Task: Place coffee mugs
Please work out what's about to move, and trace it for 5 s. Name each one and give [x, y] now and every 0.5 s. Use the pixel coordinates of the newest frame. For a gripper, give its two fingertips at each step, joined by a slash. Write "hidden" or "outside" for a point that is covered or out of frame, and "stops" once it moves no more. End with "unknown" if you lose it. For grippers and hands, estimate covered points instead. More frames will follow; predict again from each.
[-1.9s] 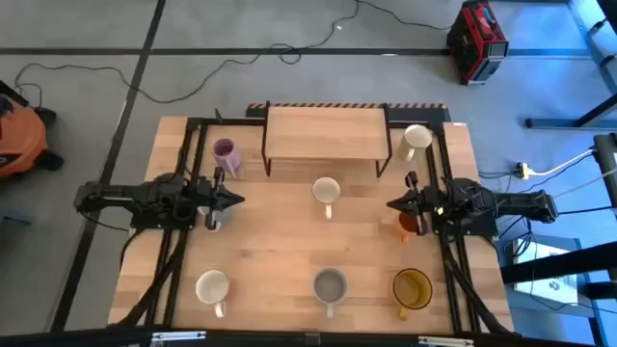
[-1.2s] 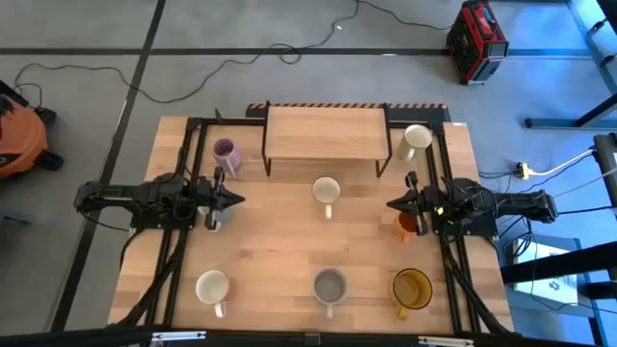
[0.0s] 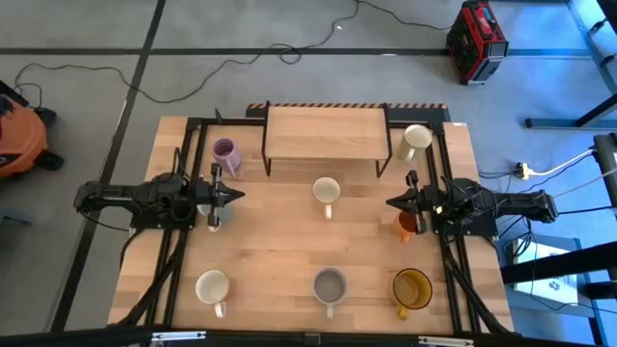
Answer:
robot's left gripper: [245, 195]/[245, 195] [228, 182]/[228, 182] [244, 169]/[244, 169] [294, 172]/[294, 172] [313, 196]/[315, 204] [317, 217]/[320, 226] [324, 213]/[328, 222] [330, 212]/[333, 220] [338, 218]/[339, 221] [339, 220]/[340, 222] [332, 221]/[332, 222]

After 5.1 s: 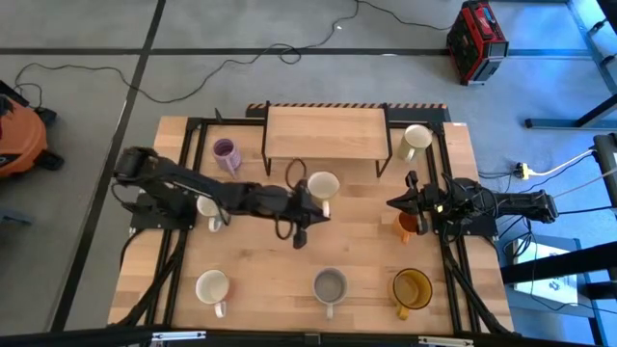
yellow mug with white interior: [323, 191] [299, 145] [284, 108] [281, 104] stops
robot's left gripper: [329, 216]/[329, 217] [307, 168]/[307, 170] [293, 131]/[293, 132] [288, 123]/[288, 124] [288, 124]/[288, 125] [286, 120]/[287, 125] [277, 121]/[279, 126] [278, 135]/[278, 141] [290, 174]/[290, 181] [308, 202]/[308, 209] [310, 205]/[310, 212]

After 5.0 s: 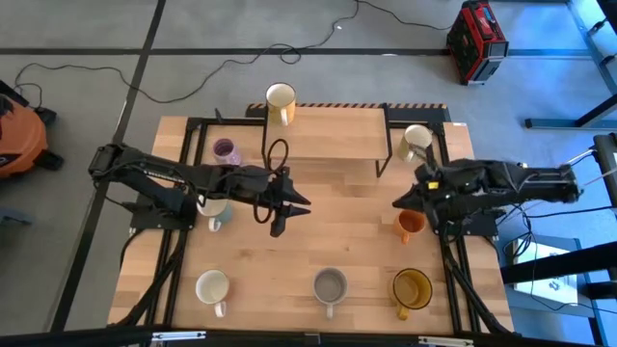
orange mug: [409, 225] hidden [409, 225] hidden hidden hidden hidden hidden hidden [367, 205] [367, 205]
robot's right gripper: [392, 208]/[392, 208] [393, 233]/[393, 233] [399, 230]/[406, 223] [397, 230]/[403, 223] [393, 228]/[394, 227] [371, 225]/[371, 224] [364, 215]/[364, 214] [361, 216]/[362, 213] [360, 219]/[364, 207] [379, 207]/[381, 193] [387, 226]/[388, 213]

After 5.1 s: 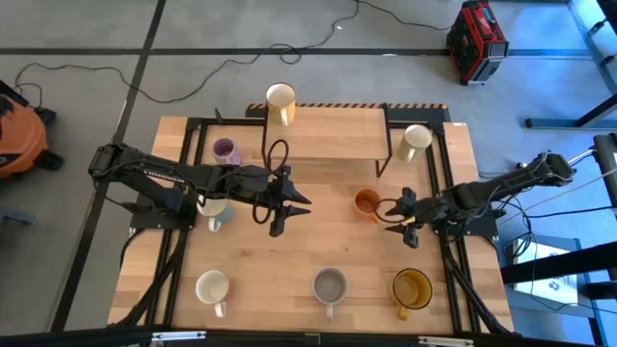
orange mug: [367, 205] [367, 205] [366, 206] [365, 206] [364, 206] [360, 205] [347, 183] [327, 146] [312, 122] [309, 113] [309, 111]
robot's left gripper: [311, 204]/[310, 212] [311, 203]/[310, 210] [311, 202]/[310, 209] [311, 201]/[311, 208] [311, 197]/[311, 205] [309, 192]/[309, 199] [297, 181]/[297, 189] [293, 175]/[293, 183] stops
robot's right gripper: [385, 229]/[385, 216] [376, 230]/[376, 217] [369, 231]/[369, 219] [365, 228]/[365, 224] [364, 229]/[363, 227] [353, 229]/[353, 228] [340, 204]/[340, 203] [317, 164]/[317, 164] [303, 138]/[303, 138] [301, 131]/[301, 131] [302, 130]/[302, 130]

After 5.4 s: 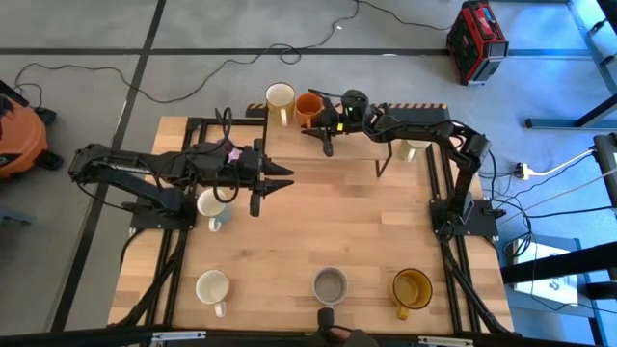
robot's left gripper: [294, 174]/[294, 182] [294, 174]/[294, 182] [294, 174]/[294, 182] [294, 174]/[294, 182] [294, 174]/[294, 182] [294, 174]/[294, 182] [300, 179]/[300, 188] [310, 212]/[309, 224] [286, 217]/[289, 226] [249, 182]/[255, 189] [226, 156]/[234, 162]
robot's right gripper: [302, 132]/[302, 128] [305, 133]/[306, 125] [310, 132]/[312, 124] [319, 133]/[321, 125] [316, 134]/[318, 126] [319, 135]/[322, 126] [357, 185]/[358, 175] [379, 244]/[379, 232] [390, 260]/[391, 249] [378, 241]/[380, 232] [366, 211]/[371, 203]

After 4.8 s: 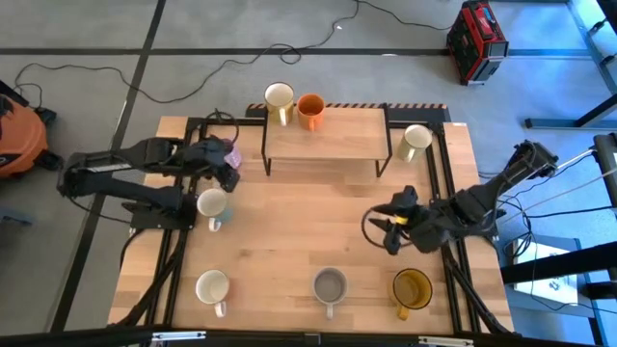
purple mug: [228, 157] [228, 157] [228, 157] [228, 157] [232, 160] [247, 175] [275, 199] hidden hidden hidden [321, 218]
robot's left gripper: [228, 165]/[236, 171] [226, 152]/[234, 158] [231, 152]/[237, 158] [233, 156]/[235, 159] [232, 161]/[233, 162] [237, 170]/[238, 170] [273, 202]/[273, 203] [299, 222]/[299, 223] [321, 222]/[321, 223] [326, 225]/[328, 228] [324, 222]/[327, 228]
robot's right gripper: [369, 219]/[373, 210] [366, 211]/[371, 203] [367, 209]/[372, 201] [367, 207]/[372, 199] [367, 209]/[372, 200] [372, 214]/[376, 204] [369, 225]/[371, 215] [361, 242]/[362, 233] [361, 241]/[363, 232] [361, 241]/[363, 232] [357, 244]/[359, 235]

